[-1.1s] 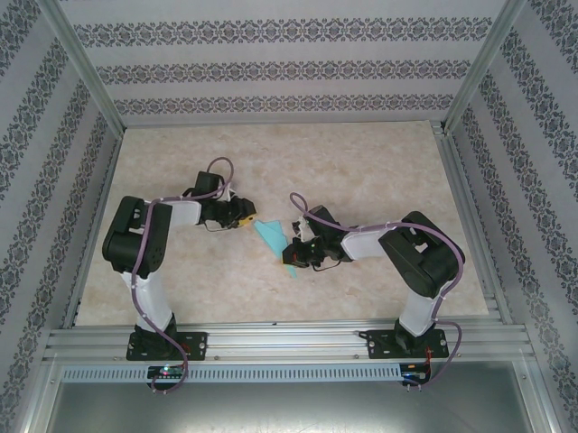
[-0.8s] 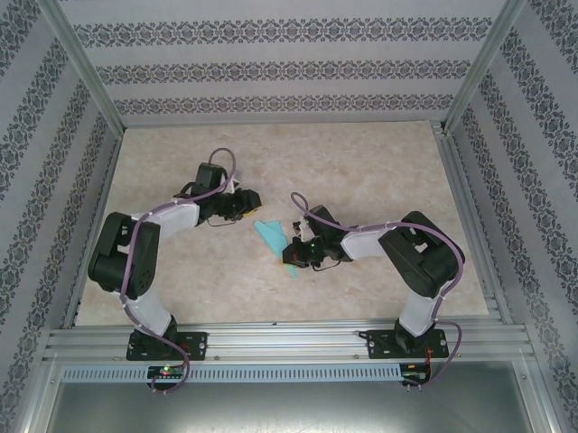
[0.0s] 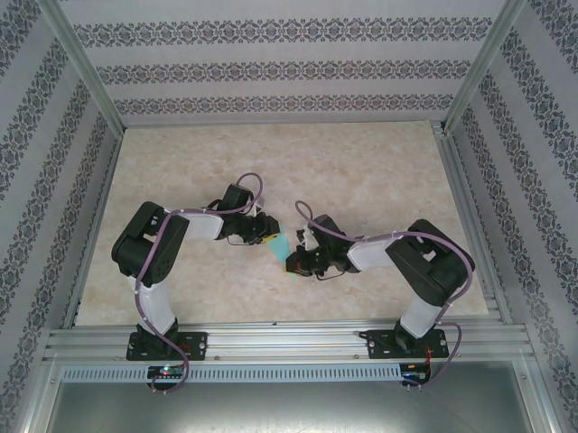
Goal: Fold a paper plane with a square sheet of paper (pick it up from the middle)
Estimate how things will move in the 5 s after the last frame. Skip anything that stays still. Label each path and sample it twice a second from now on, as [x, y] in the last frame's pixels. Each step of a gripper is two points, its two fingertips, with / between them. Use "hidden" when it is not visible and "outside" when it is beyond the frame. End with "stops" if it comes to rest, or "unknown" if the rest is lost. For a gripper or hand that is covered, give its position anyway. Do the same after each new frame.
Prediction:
turquoise folded paper: [275, 242] [275, 242] [275, 242] [275, 242] [275, 244] [274, 244] [273, 244] [275, 239] [288, 219] stops
robot's left gripper: [275, 235]/[280, 232] [270, 231]/[280, 226] [260, 226]/[284, 224] [258, 237]/[283, 236] [250, 244]/[262, 243] [250, 246]/[259, 245] [252, 246]/[261, 245] [252, 246]/[260, 245] [235, 232]/[246, 230] [225, 234]/[236, 231] [225, 235]/[236, 231]
robot's right gripper: [285, 270]/[285, 271] [302, 270]/[304, 271] [312, 243]/[324, 246] [303, 243]/[314, 246] [285, 243]/[296, 246] [274, 248]/[285, 250] [272, 256]/[281, 256] [274, 256]/[278, 255] [291, 236]/[292, 236] [298, 227]/[300, 227] [299, 230]/[304, 229]

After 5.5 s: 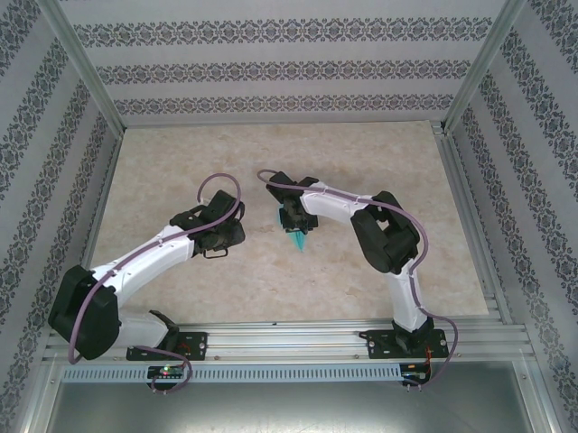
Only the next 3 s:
robot's left gripper: [226, 237]/[237, 233] [227, 234]/[238, 230] [226, 232]/[238, 228] [168, 219]/[200, 206] [143, 223]/[175, 213] [151, 214]/[182, 206] [164, 208]/[195, 205]
robot's right gripper: [295, 228]/[304, 227] [293, 227]/[305, 226] [293, 211]/[309, 211] [371, 194]/[401, 197] [397, 214]/[424, 219] [374, 206]/[402, 207] [380, 196]/[412, 199]

